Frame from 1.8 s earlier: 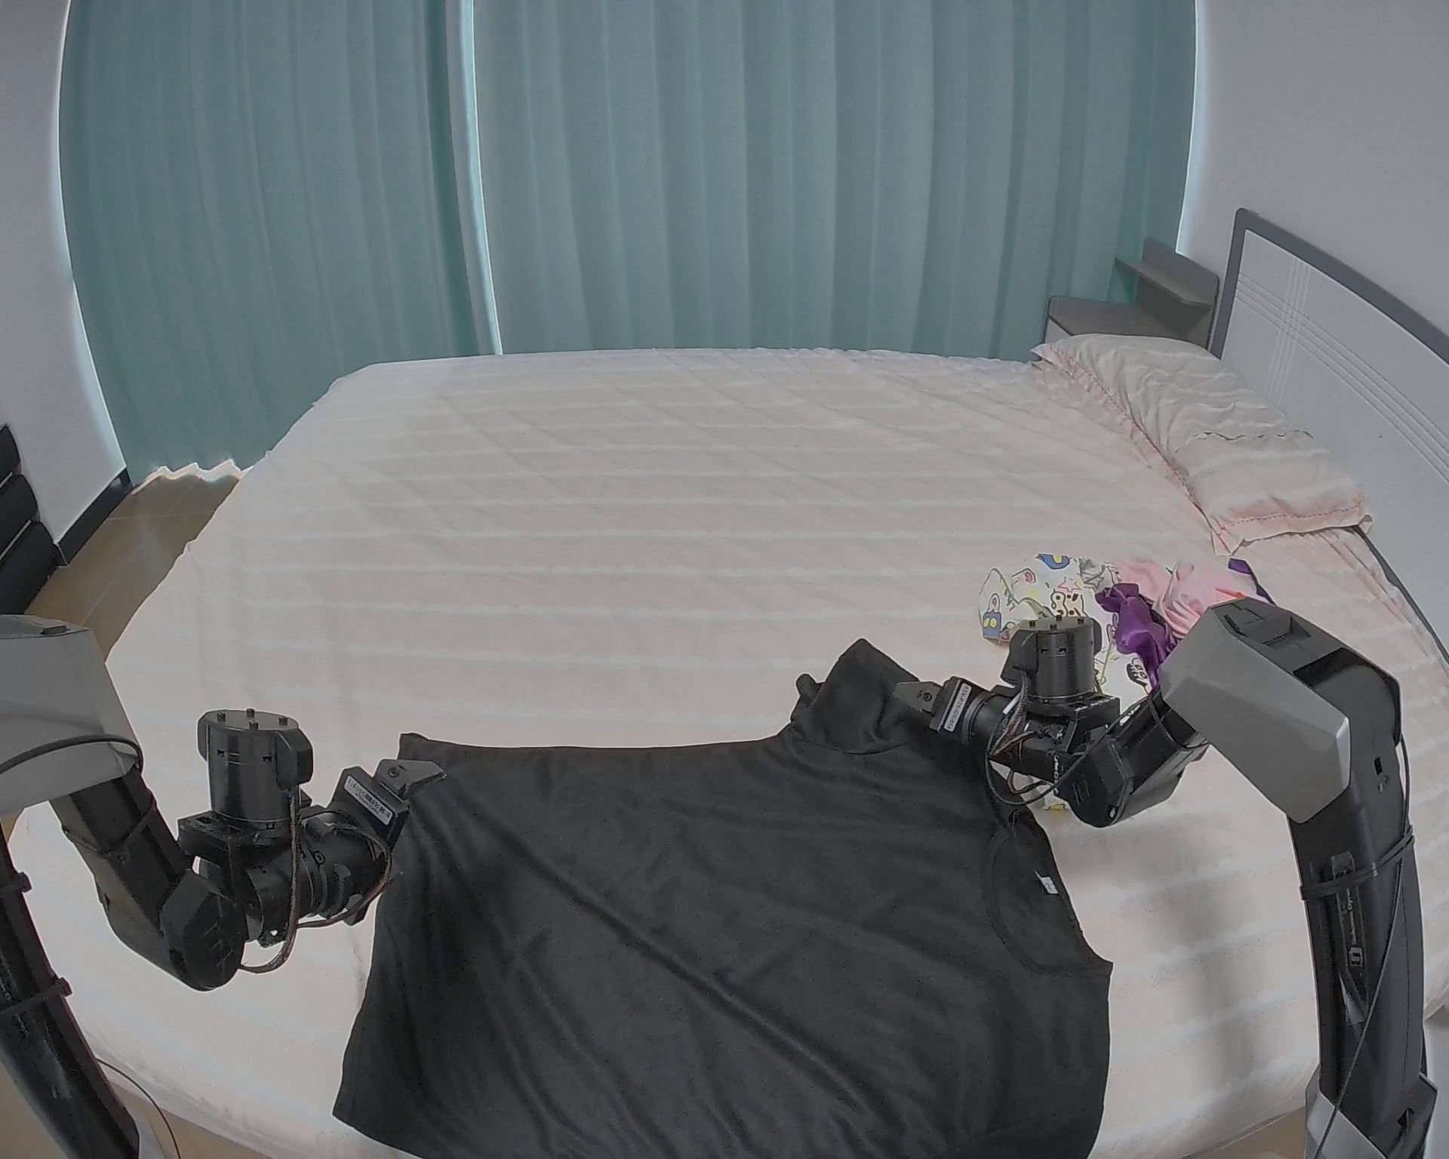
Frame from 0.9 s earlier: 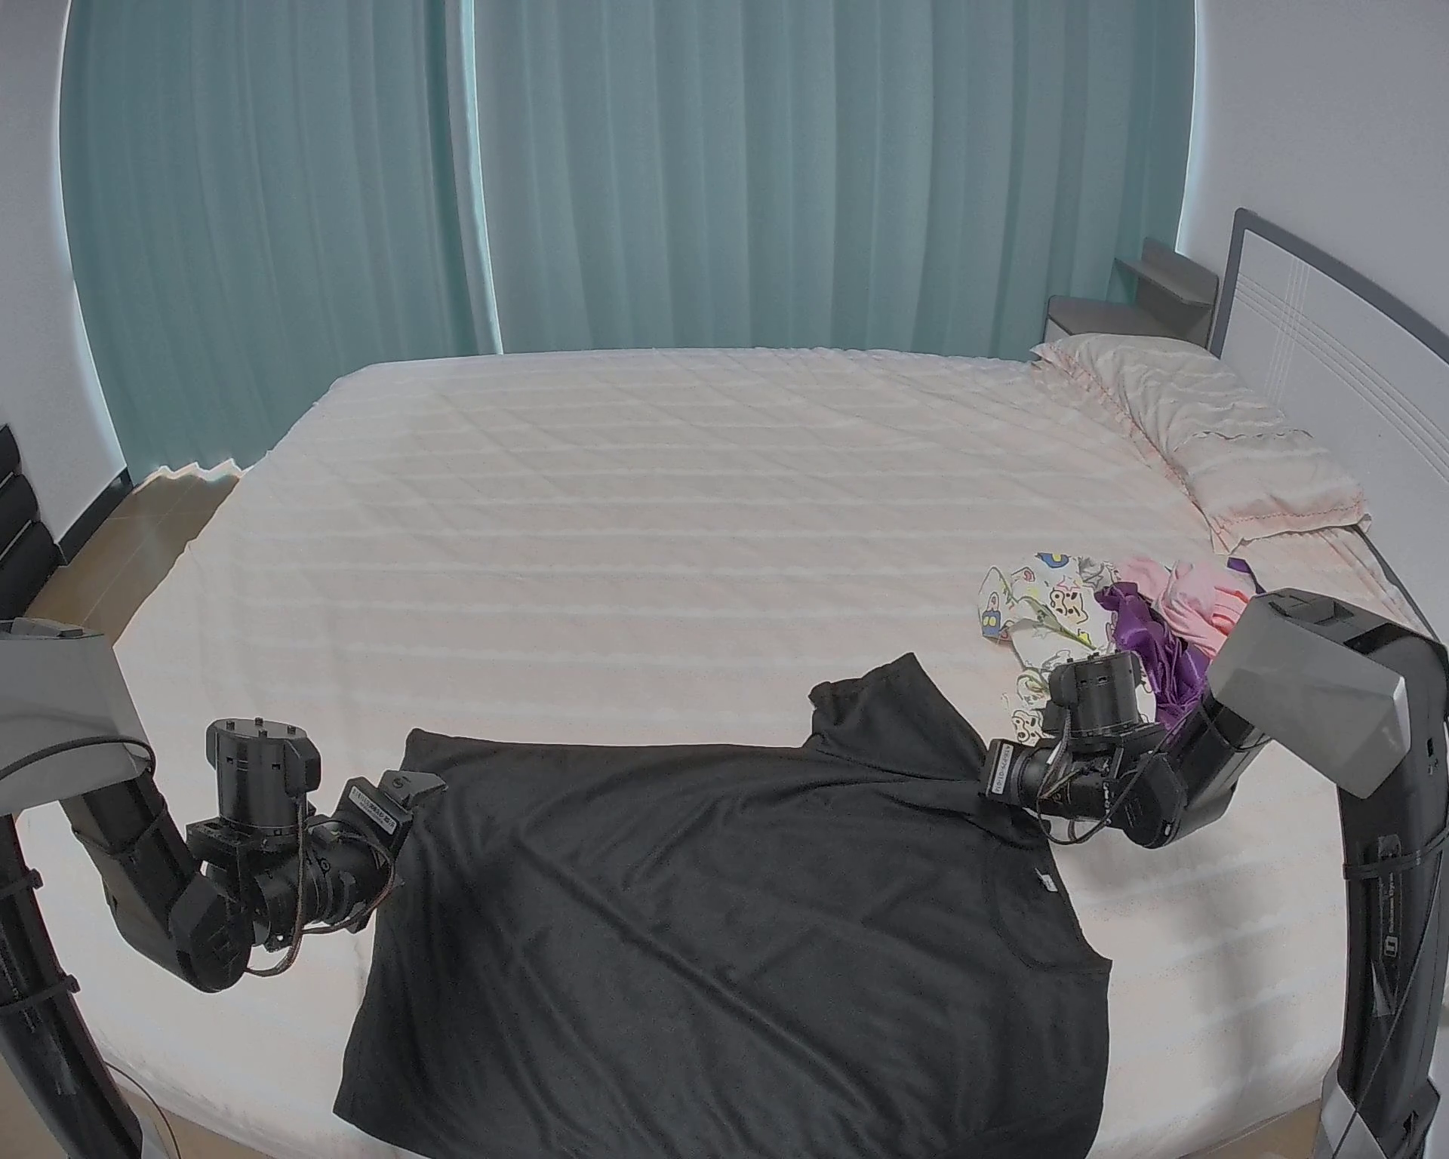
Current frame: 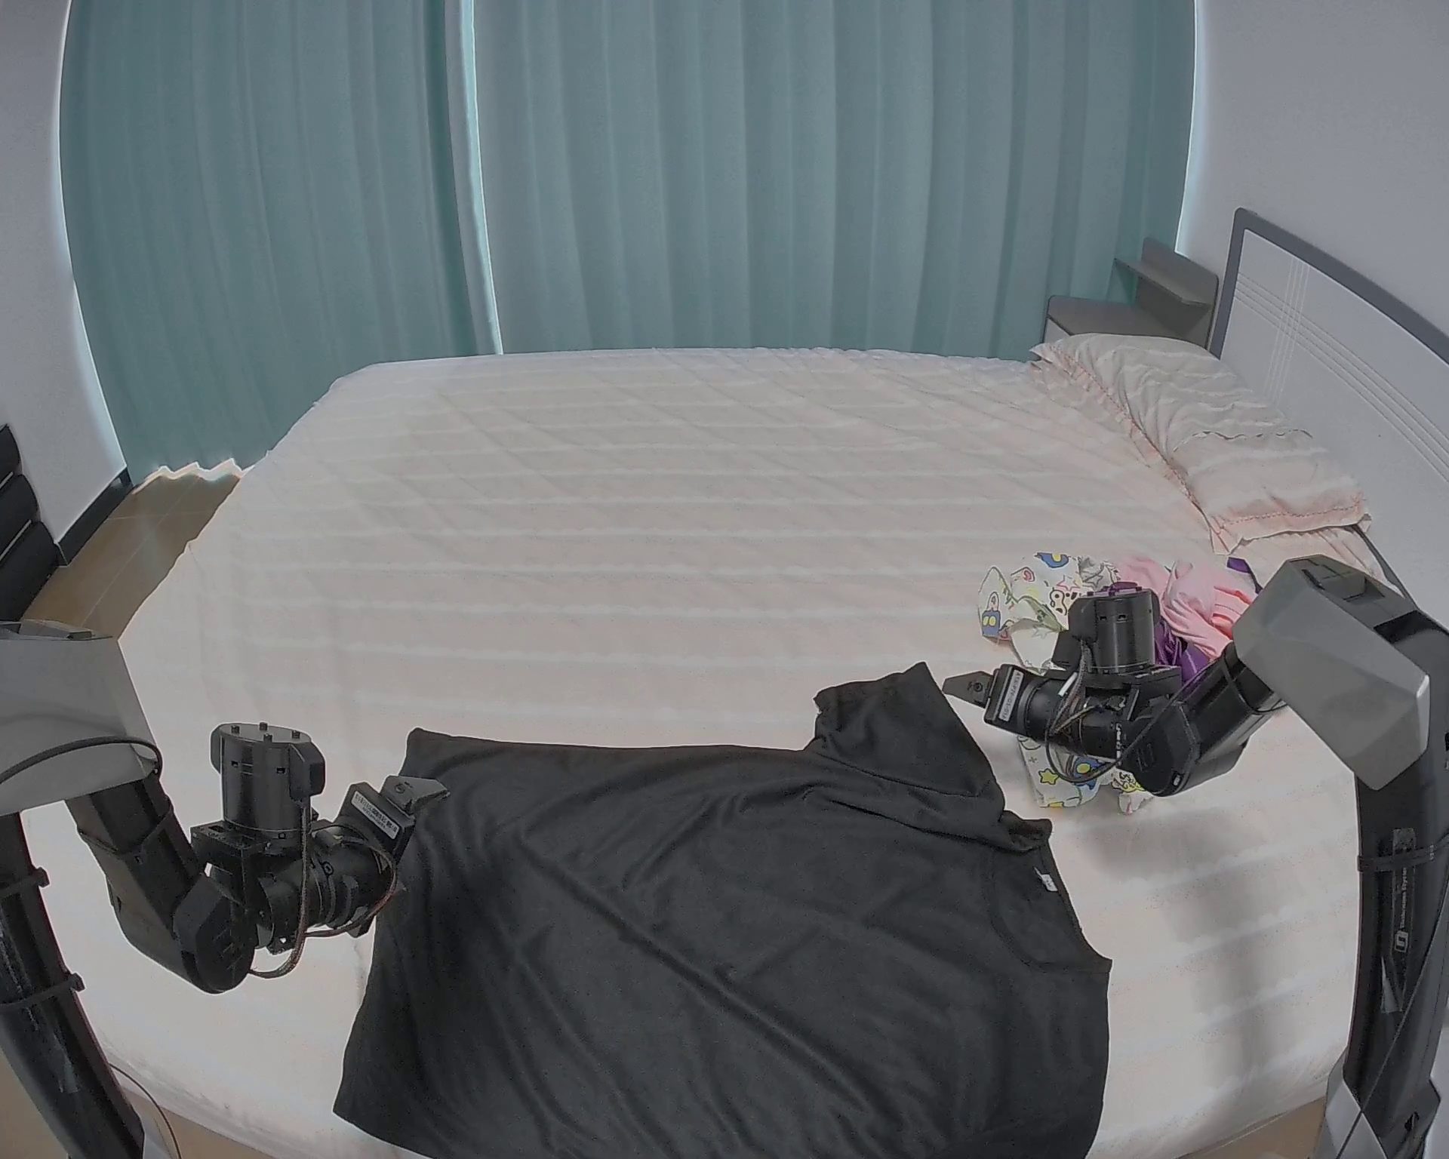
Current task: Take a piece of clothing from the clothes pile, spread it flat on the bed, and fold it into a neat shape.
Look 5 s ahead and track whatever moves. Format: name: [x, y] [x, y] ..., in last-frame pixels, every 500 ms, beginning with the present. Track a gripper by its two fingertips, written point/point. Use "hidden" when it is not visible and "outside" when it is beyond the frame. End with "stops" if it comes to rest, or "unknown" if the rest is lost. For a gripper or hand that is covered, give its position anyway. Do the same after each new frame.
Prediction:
black T-shirt: [749, 960] [749, 960] [753, 953] [757, 947] [761, 942] [760, 940] [756, 925] [756, 924] [754, 937] [754, 927] [754, 878]
robot's left gripper: [398, 882]/[441, 792] [397, 887]/[439, 797] [377, 818]/[421, 732] [385, 784]/[434, 707] [417, 753]/[476, 690] [457, 735]/[471, 722] [428, 697]/[431, 694] [422, 704]/[429, 696] [385, 734]/[442, 674] [354, 799]/[413, 731] [341, 944]/[397, 874]
robot's right gripper: [950, 685]/[1023, 715] [903, 694]/[972, 724] [949, 684]/[952, 686] [981, 610]/[985, 612] [978, 628]/[982, 630] [975, 634]/[978, 636] [980, 598]/[983, 601] [968, 600]/[982, 609] [962, 618]/[1026, 655] [1002, 683]/[1067, 731] [1063, 761]/[1114, 830]

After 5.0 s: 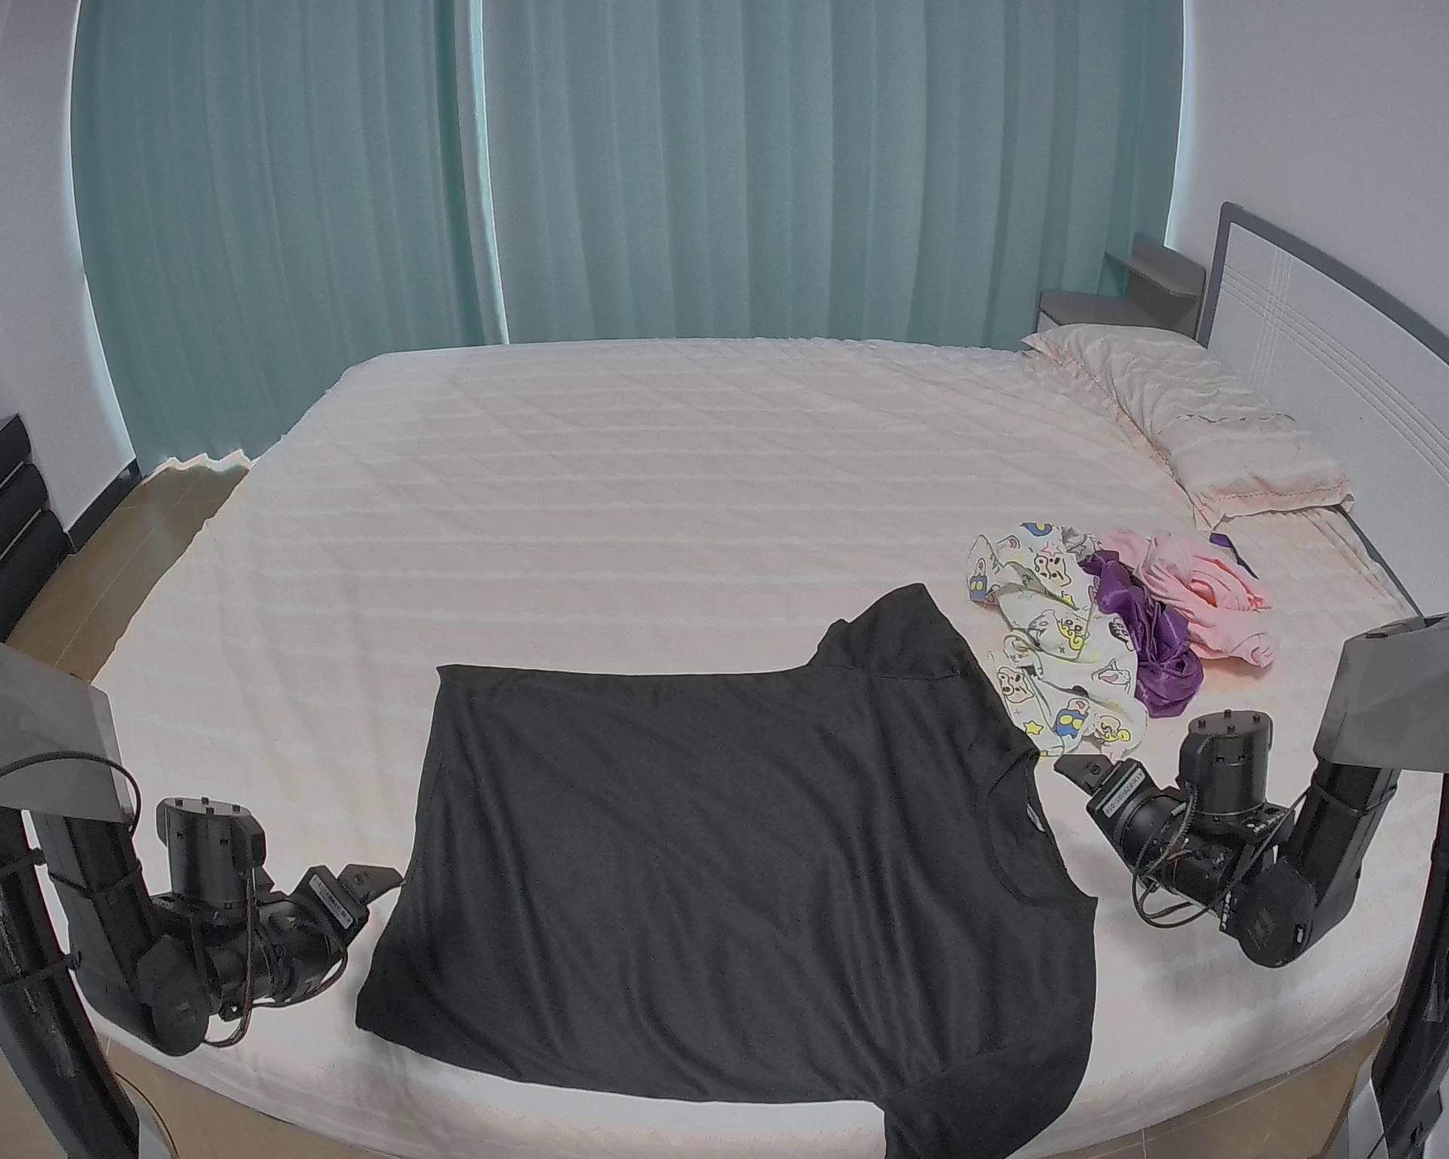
black T-shirt: [754, 878] [756, 824] [756, 819] [748, 824] [745, 826] [745, 824] stops
robot's left gripper: [341, 944]/[397, 874] [361, 979]/[420, 912] [379, 969]/[433, 917] [387, 1000]/[392, 997] stops
robot's right gripper: [1063, 761]/[1114, 830] [1074, 789]/[1119, 862] [1065, 796]/[1111, 868] [1065, 845]/[1126, 899] [1034, 915]/[1101, 949] [1035, 893]/[1055, 902] [1033, 809]/[1037, 811] [1023, 779]/[1084, 812] [1055, 856]/[1109, 902] [986, 989]/[1058, 1015] [967, 1005]/[1046, 1026]

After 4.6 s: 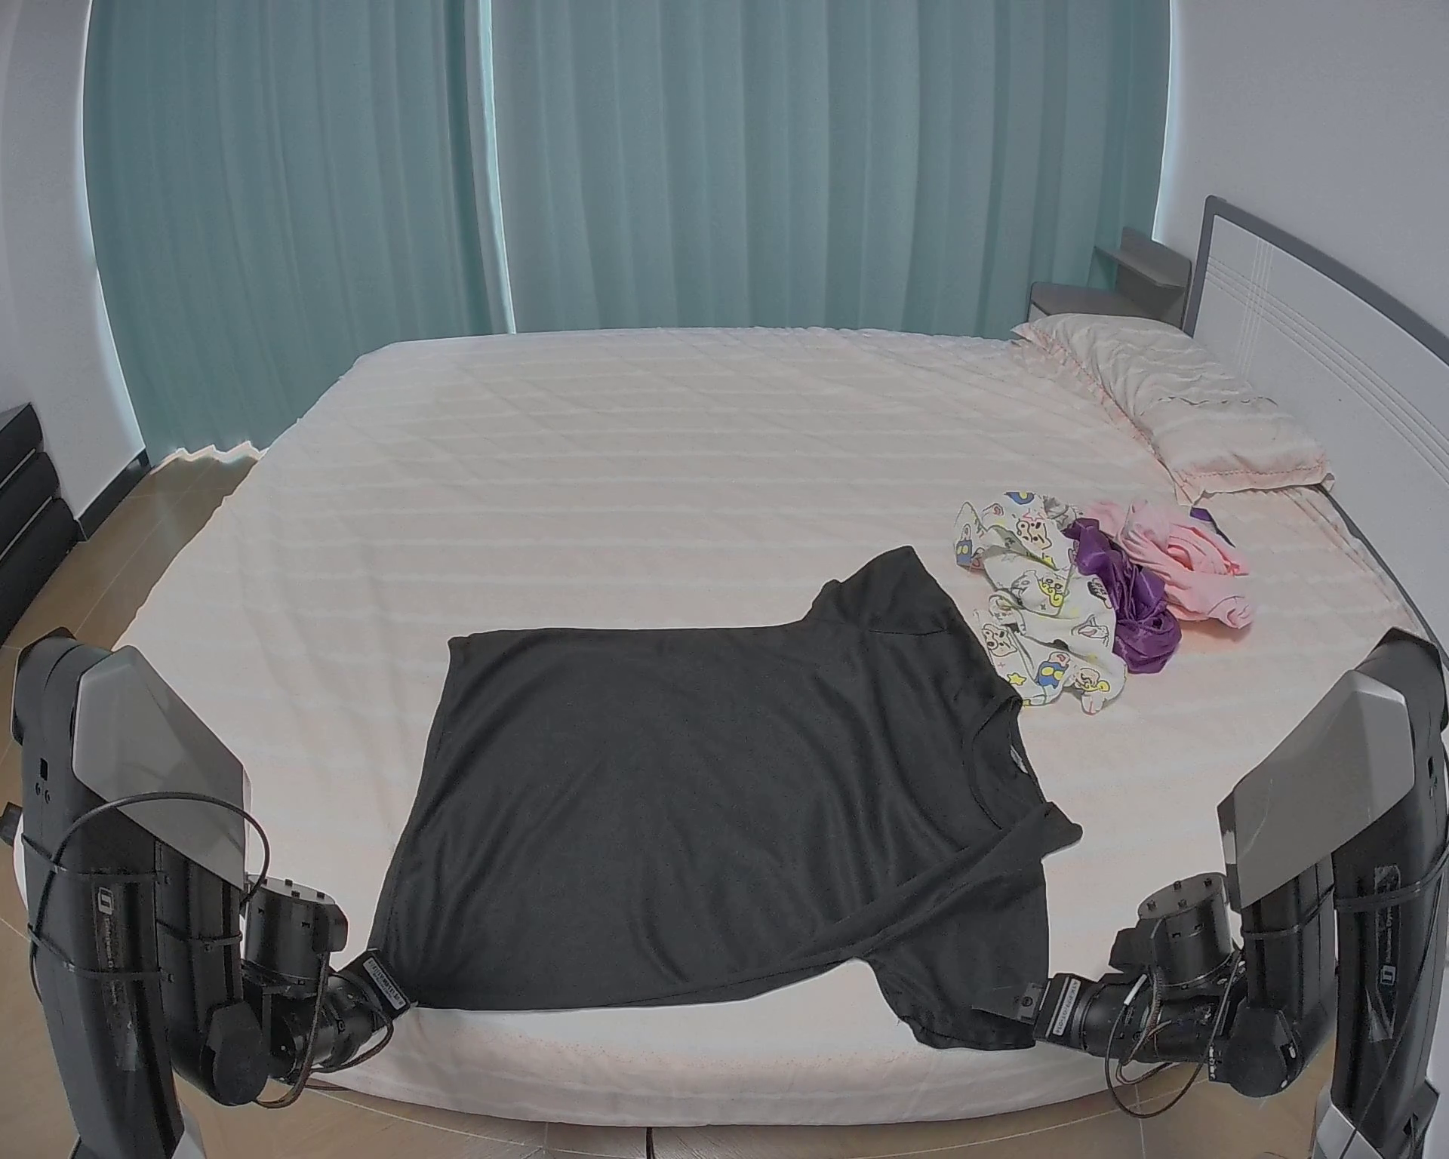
black T-shirt: [743, 810] [744, 813] [745, 816] [750, 826] [750, 834] [751, 852] [749, 867] [746, 871] [746, 848] [745, 830] [742, 817]
robot's left gripper: [389, 996]/[393, 993] [389, 996]/[393, 993] [389, 995]/[393, 992] [375, 978]/[379, 975] [354, 986]/[359, 984] [359, 1023]/[364, 1021] [361, 1067]/[366, 1066] [370, 1066]/[375, 1065] [371, 964]/[376, 962] [357, 932]/[362, 929] [359, 896]/[364, 892]
robot's right gripper: [981, 998]/[1056, 1022] [962, 1005]/[1042, 1025] [1018, 1025]/[1022, 1027] [1056, 1074]/[1061, 1075] [1061, 1107]/[1067, 1107] [1071, 1130]/[1077, 1130] [1088, 1138]/[1094, 1137] [1090, 1113]/[1096, 1112] [1085, 971]/[1090, 971] [1074, 855]/[1079, 856] [1065, 797]/[1070, 799]

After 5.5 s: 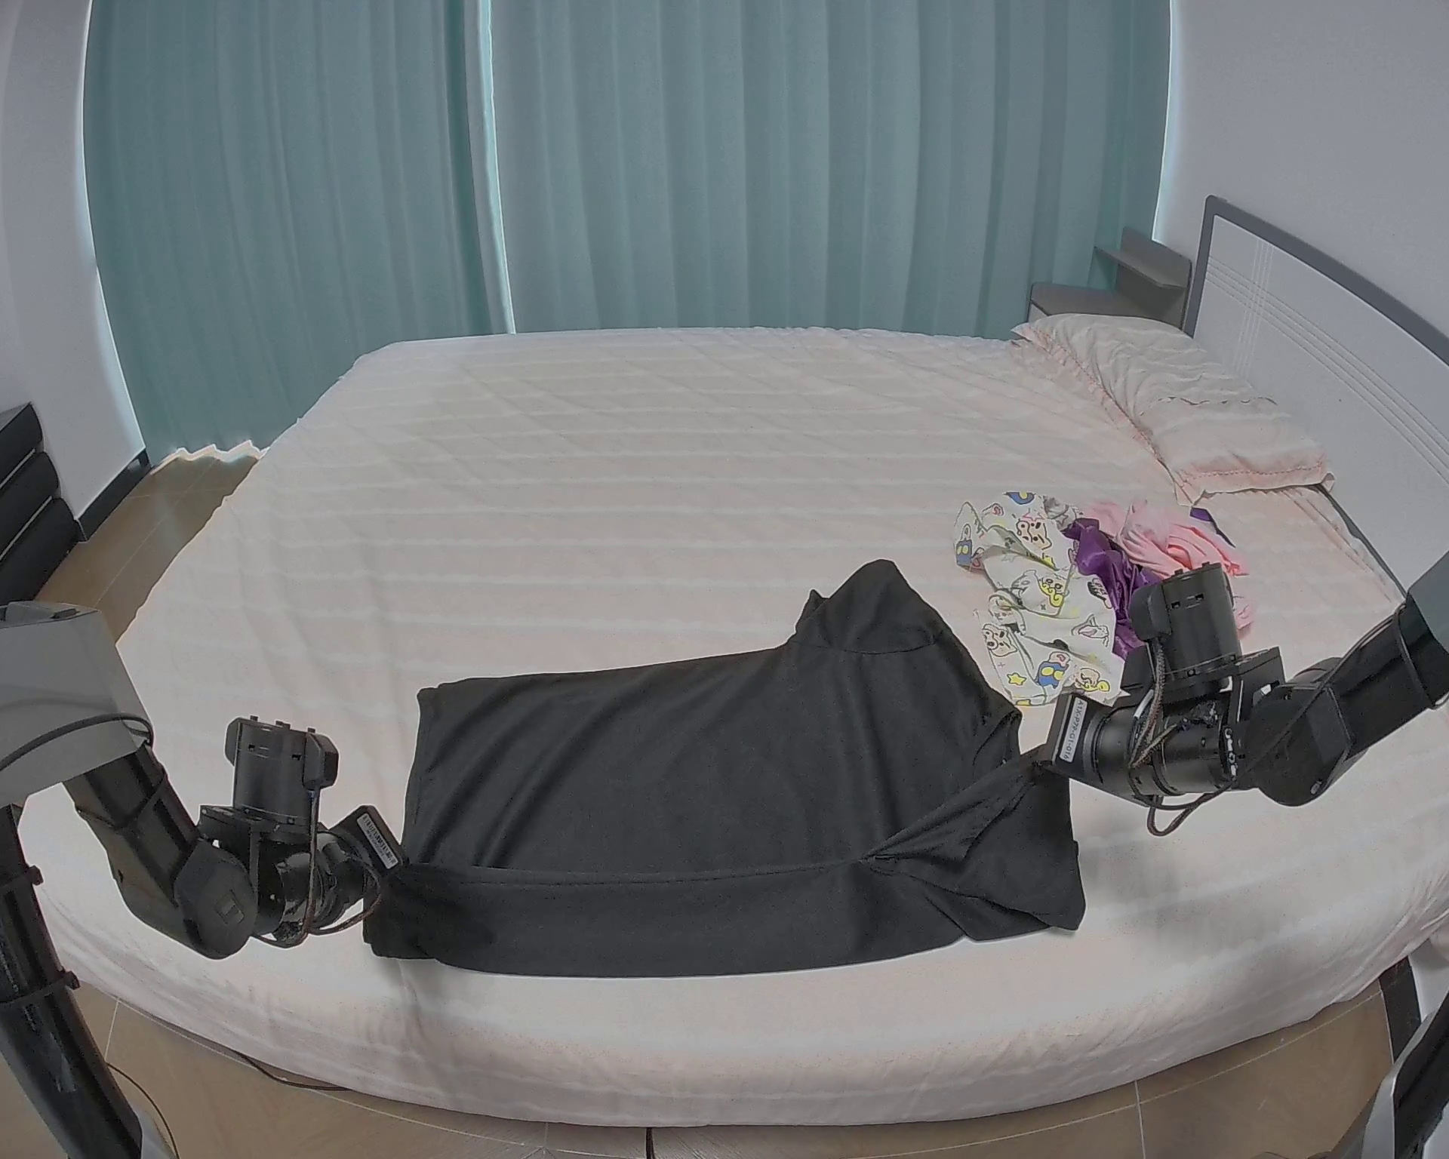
robot's left gripper: [377, 862]/[381, 859] [393, 854]/[397, 851] [398, 848]/[402, 845] [397, 845]/[401, 841] [386, 851]/[416, 825] [345, 883]/[411, 819] [346, 923]/[406, 851] [347, 936]/[406, 865] [349, 917]/[407, 845] [375, 852]/[435, 782] [386, 854]/[448, 788]
robot's right gripper: [1044, 754]/[1049, 756] [1035, 736]/[1040, 738] [1021, 730]/[1026, 732] [1011, 722]/[1016, 724] [1008, 727]/[1013, 729] [1022, 754]/[1027, 756] [1046, 831]/[1051, 833] [1024, 889]/[1087, 900] [997, 846]/[1088, 871] [984, 810]/[1062, 844] [984, 816]/[1055, 857]

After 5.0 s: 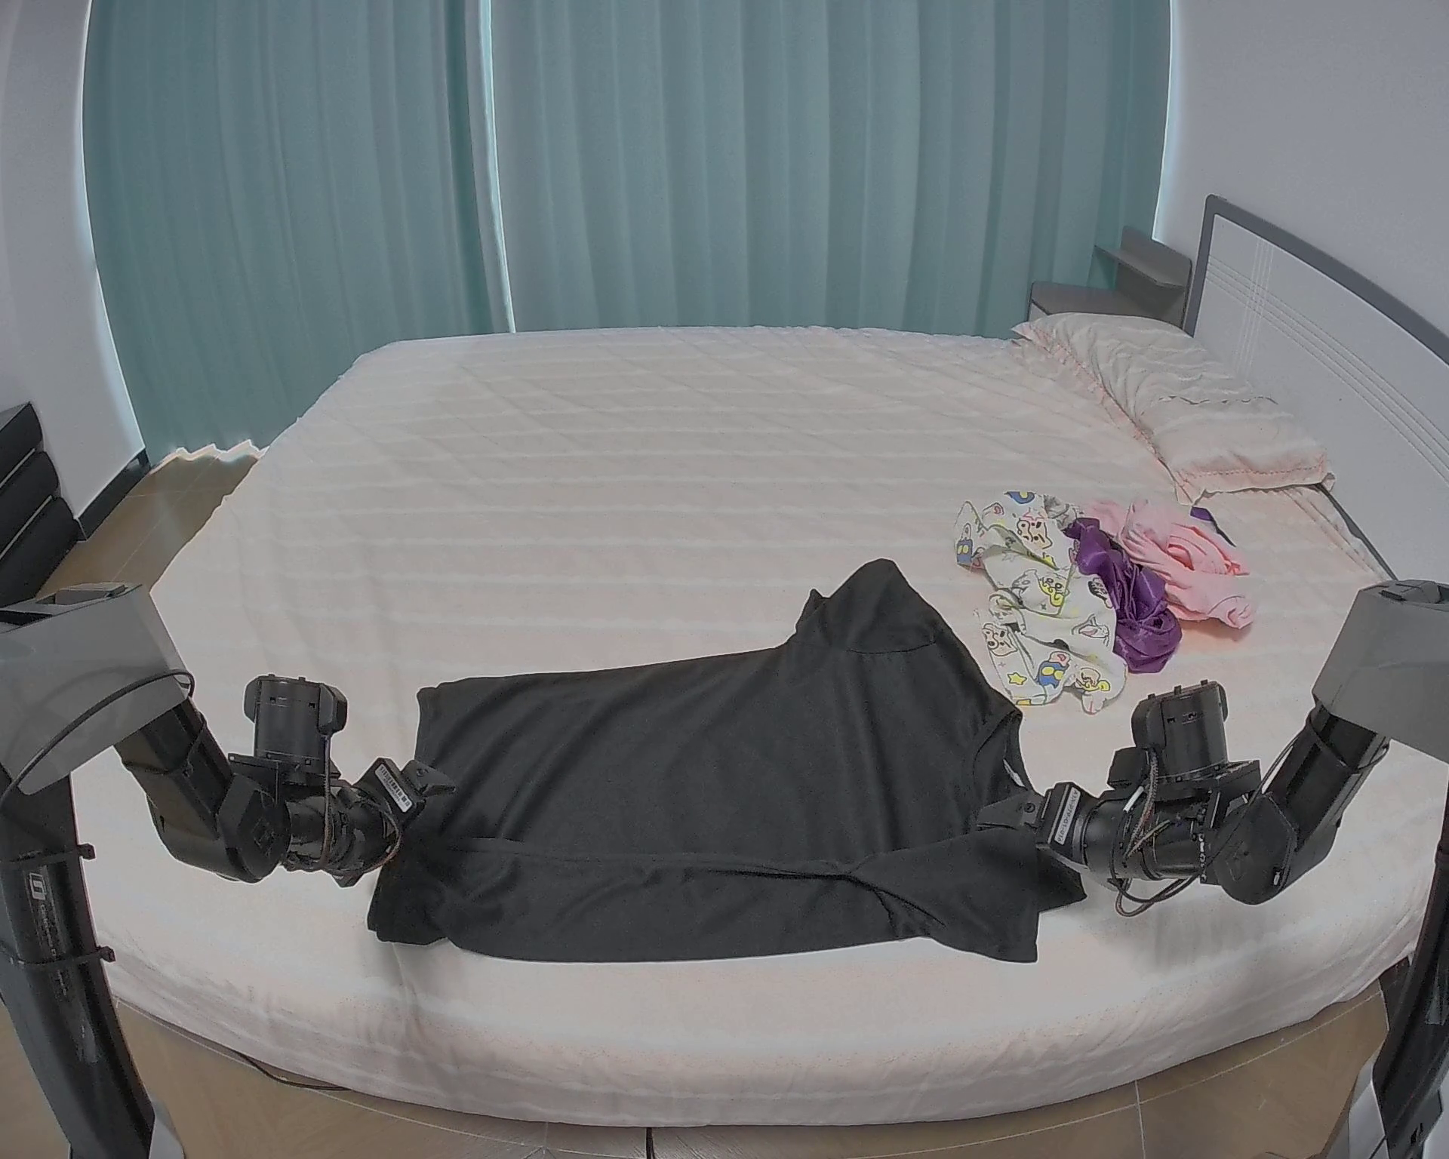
robot's left gripper: [386, 854]/[448, 788] [403, 835]/[407, 831] [397, 835]/[400, 832] [397, 838]/[401, 834] [398, 839]/[402, 836] [398, 840]/[401, 836] [396, 820]/[399, 816] [377, 815]/[422, 768] [389, 837]/[452, 806] [409, 838]/[449, 820] [412, 825]/[416, 823]
robot's right gripper: [984, 816]/[1055, 857] [978, 817]/[1049, 856] [982, 811]/[1049, 851] [996, 823]/[1023, 839] [1018, 785]/[1021, 788] [1030, 753]/[1033, 756] [1025, 768]/[1028, 771] [1019, 778]/[1022, 780] stops

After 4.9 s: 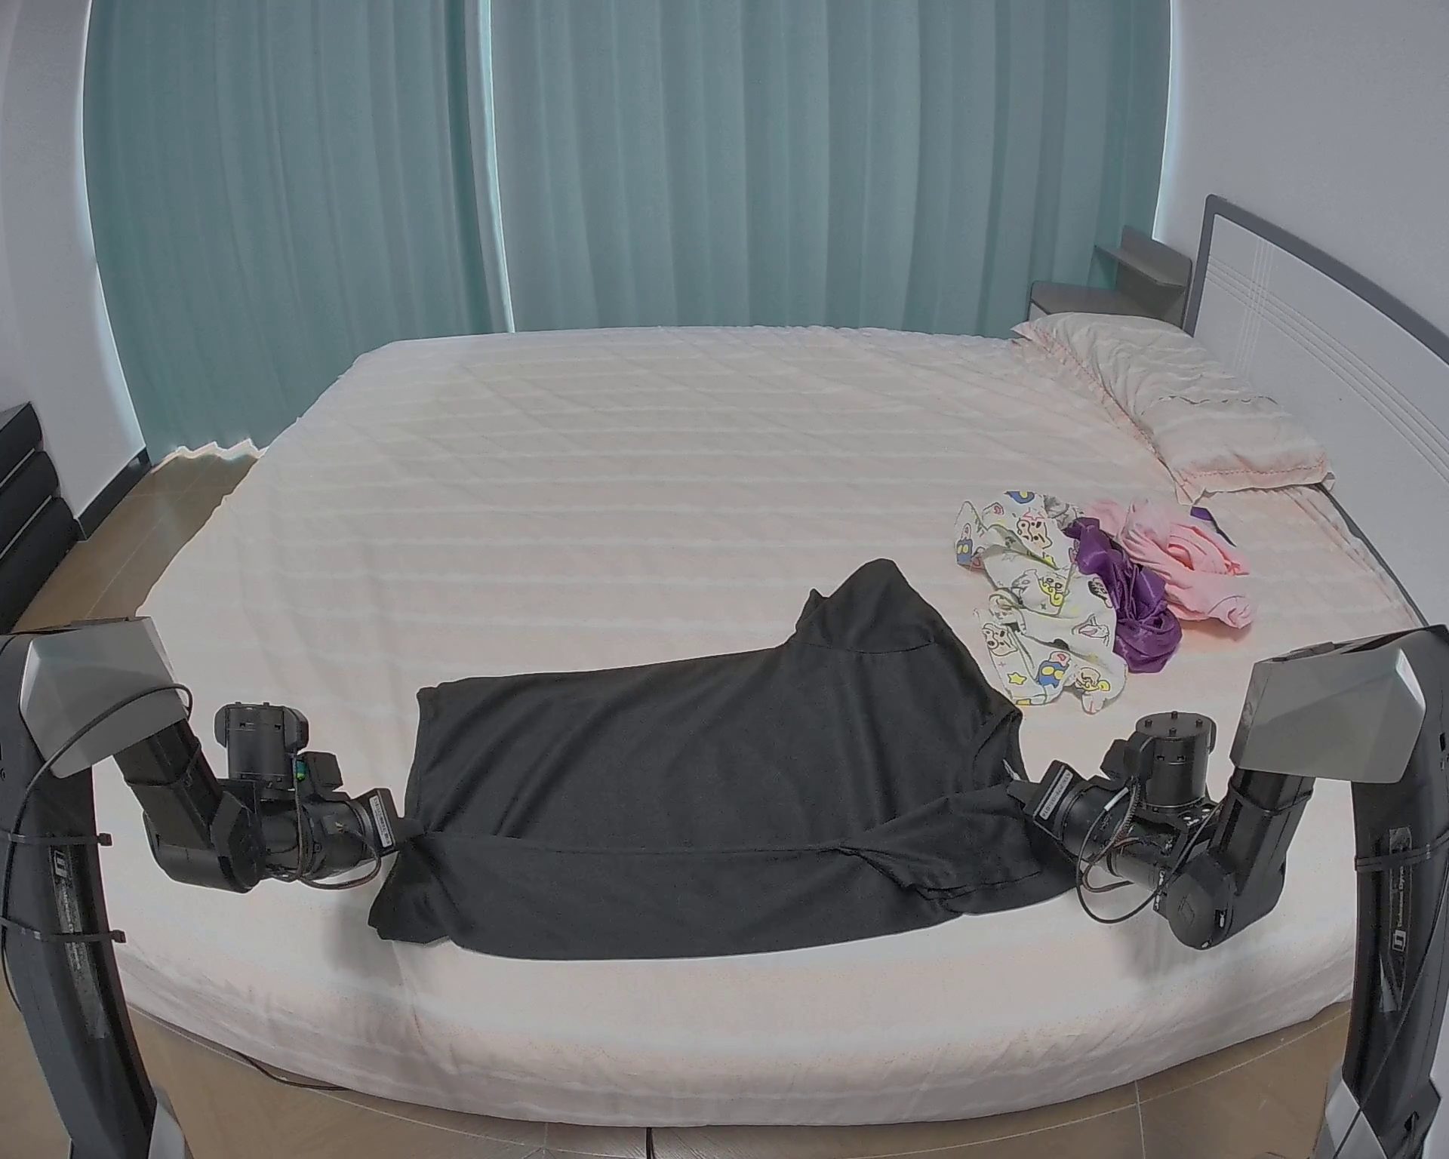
black T-shirt: [731, 794] [729, 788] [729, 788] [730, 802] [731, 817] [731, 835] [731, 869] stops
robot's left gripper: [414, 829]/[419, 827] [399, 818]/[404, 816] [397, 822]/[402, 819] [370, 840]/[432, 802] [346, 855]/[392, 785] [339, 862]/[380, 784] [334, 945]/[403, 919] [346, 1017]/[420, 1008] [348, 1027]/[353, 1027] [333, 1052]/[338, 1052] [296, 1034]/[370, 1041]
robot's right gripper: [1014, 785]/[1017, 787] [1027, 744]/[1030, 747] [1018, 748]/[1021, 750] [995, 728]/[1048, 774] [1048, 708]/[1092, 767] [1044, 725]/[1087, 784] stops

